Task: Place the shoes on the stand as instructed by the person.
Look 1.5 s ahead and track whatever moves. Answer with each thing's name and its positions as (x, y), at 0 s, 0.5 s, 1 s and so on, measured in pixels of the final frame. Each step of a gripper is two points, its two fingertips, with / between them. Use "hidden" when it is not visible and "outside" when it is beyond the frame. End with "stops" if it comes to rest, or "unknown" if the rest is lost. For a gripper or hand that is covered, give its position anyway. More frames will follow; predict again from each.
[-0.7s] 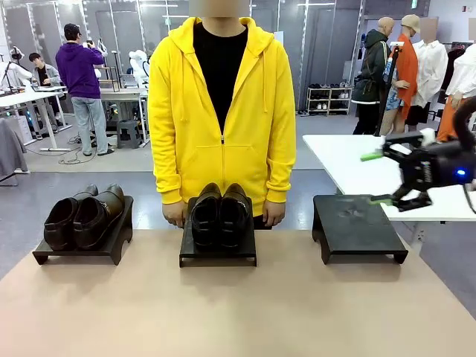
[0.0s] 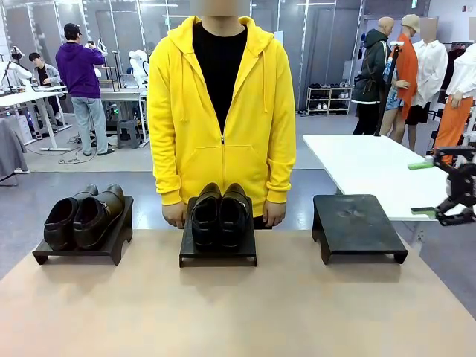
robot's right gripper: (411, 211)/(409, 170) (428, 234)/(430, 192) stops

